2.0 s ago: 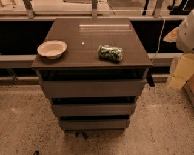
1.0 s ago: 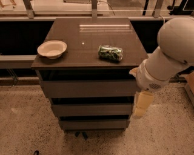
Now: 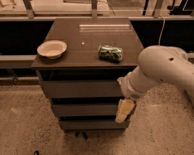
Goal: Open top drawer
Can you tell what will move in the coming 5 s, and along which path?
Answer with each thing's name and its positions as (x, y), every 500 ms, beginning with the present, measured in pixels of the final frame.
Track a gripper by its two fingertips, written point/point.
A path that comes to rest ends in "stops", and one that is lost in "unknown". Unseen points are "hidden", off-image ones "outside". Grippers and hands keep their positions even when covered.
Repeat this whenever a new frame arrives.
robot gripper with yellow fingers: (118, 80)/(119, 121) (109, 78)/(109, 118) (101, 76)/(100, 115) (96, 75)/(96, 110) (91, 74)/(92, 106) (90, 78)/(91, 102) (90, 78)/(91, 101) (91, 81)/(93, 104) (91, 83)/(95, 109) (93, 79)/(97, 114) (93, 78)/(98, 114)

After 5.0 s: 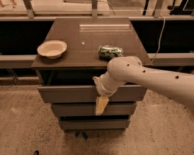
grey top drawer: (93, 87) (93, 87) (93, 87) (93, 87) (93, 87) (93, 87) (93, 87) (93, 88) (93, 88) (93, 90) (93, 93)
robot gripper with yellow fingers: (93, 78)/(98, 114) (93, 82)/(97, 107) (93, 84)/(96, 104) (93, 84)/(96, 103) (93, 84)/(96, 101) (93, 82)/(98, 107) (95, 79)/(100, 111) (94, 80)/(99, 109) (92, 84)/(96, 104) (92, 90)/(95, 101) (90, 90)/(97, 106)

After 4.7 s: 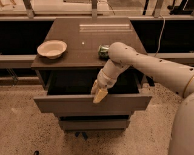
robot gripper with yellow fingers: (92, 94)/(95, 102) (89, 89)/(98, 108) (87, 86)/(99, 110) (88, 84)/(100, 110) (90, 82)/(101, 107) (93, 83)/(101, 101) (97, 87)/(99, 89) (96, 89)/(98, 91) (94, 91)/(96, 93) (93, 93)/(94, 95) (91, 96)/(92, 99)

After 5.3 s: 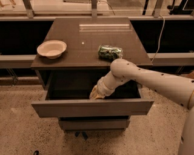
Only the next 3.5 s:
grey top drawer: (93, 94) (93, 95) (93, 96) (93, 98) (93, 100) (93, 102) stops
robot gripper with yellow fingers: (90, 98)/(91, 101) (88, 99)/(90, 101) (87, 100)/(89, 102) (89, 104)/(91, 106) (90, 108)/(92, 110) (92, 109)/(94, 112) (95, 105)/(97, 108) (96, 102)/(98, 105)

